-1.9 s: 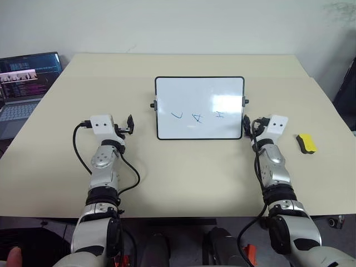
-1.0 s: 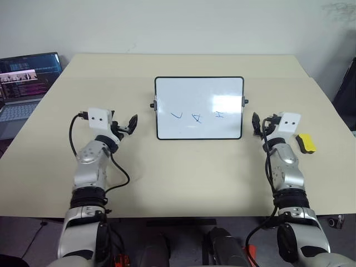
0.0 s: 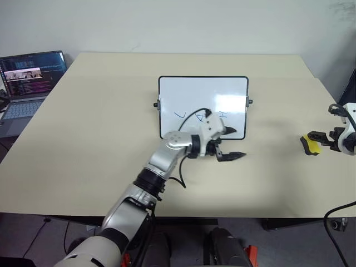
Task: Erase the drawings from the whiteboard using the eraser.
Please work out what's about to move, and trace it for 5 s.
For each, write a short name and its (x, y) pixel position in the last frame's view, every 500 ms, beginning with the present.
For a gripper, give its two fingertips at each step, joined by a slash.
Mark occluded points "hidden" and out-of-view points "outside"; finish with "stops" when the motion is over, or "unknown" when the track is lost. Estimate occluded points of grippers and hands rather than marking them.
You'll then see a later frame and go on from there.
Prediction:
yellow and black eraser: (310, 145) (309, 144) (309, 144) (307, 134) (277, 112) (217, 111) (181, 109) (179, 124) (178, 116) (169, 118) (177, 121)
left gripper: (246, 154)/(237, 131) (251, 162)/(243, 138) (248, 162)/(239, 138) (241, 159)/(232, 136) (213, 148)/(203, 127) (183, 143)/(169, 126) (164, 140)/(148, 125) (166, 139)/(149, 124) (167, 138)/(151, 123) stops
right gripper: (308, 135)/(314, 134) (305, 140)/(310, 138) (303, 144)/(305, 141) (301, 135)/(304, 132) (271, 114)/(274, 110) (212, 114)/(215, 108) (176, 112)/(180, 105) (174, 126)/(178, 120) (173, 118)/(177, 112) (164, 120)/(168, 114) (172, 124)/(175, 118)

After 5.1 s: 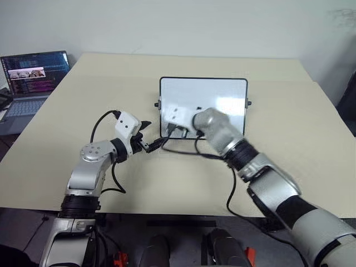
yellow and black eraser: (179, 121) (229, 104) (252, 101) (257, 102) (250, 103) (208, 103) (202, 108) (199, 128) (201, 110) (199, 116) (210, 132)
left gripper: (168, 137)/(152, 122) (168, 129)/(154, 111) (163, 130)/(150, 110) (162, 130)/(150, 110) (164, 132)/(152, 111) (171, 138)/(159, 119) stops
right gripper: (174, 124)/(178, 117) (224, 108)/(230, 100) (246, 107)/(253, 98) (251, 107)/(259, 98) (244, 108)/(251, 99) (202, 107)/(208, 99) (197, 112)/(202, 105) (193, 131)/(198, 124) (196, 112)/(201, 106) (194, 118)/(199, 112) (205, 135)/(209, 128)

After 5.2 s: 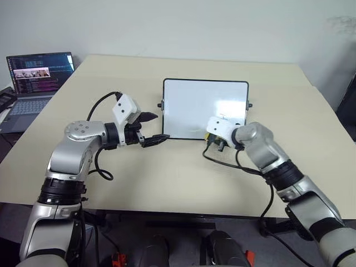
yellow and black eraser: (214, 138) (261, 113) (273, 104) (270, 99) (259, 93) (240, 98) (228, 110) (220, 119) (222, 115) (243, 102) (272, 106)
left gripper: (170, 136)/(159, 116) (155, 131)/(143, 111) (153, 129)/(141, 109) (154, 128)/(141, 108) (154, 126)/(142, 106) (155, 125)/(143, 105) (156, 125)/(143, 105) (156, 125)/(144, 105) (156, 125)/(144, 105) (181, 131)/(171, 109) (227, 143)/(218, 119)
right gripper: (209, 141)/(214, 134) (257, 118)/(263, 109) (268, 110)/(275, 101) (264, 104)/(272, 95) (253, 99)/(261, 90) (234, 103)/(242, 94) (223, 114)/(229, 106) (214, 122)/(219, 115) (217, 118)/(222, 111) (237, 106)/(243, 99) (267, 111)/(272, 104)

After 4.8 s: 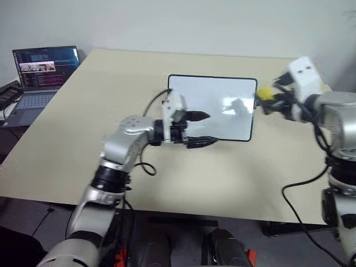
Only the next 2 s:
yellow and black eraser: (264, 95) (283, 123) (302, 151) stops
left gripper: (219, 139)/(210, 116) (239, 148)/(230, 124) (259, 156)/(250, 132) (222, 116)/(206, 98) (165, 108)/(143, 99)
right gripper: (260, 101)/(266, 94) (278, 125)/(282, 120) (296, 149)/(299, 146) (278, 122)/(290, 121) (265, 112)/(283, 112)

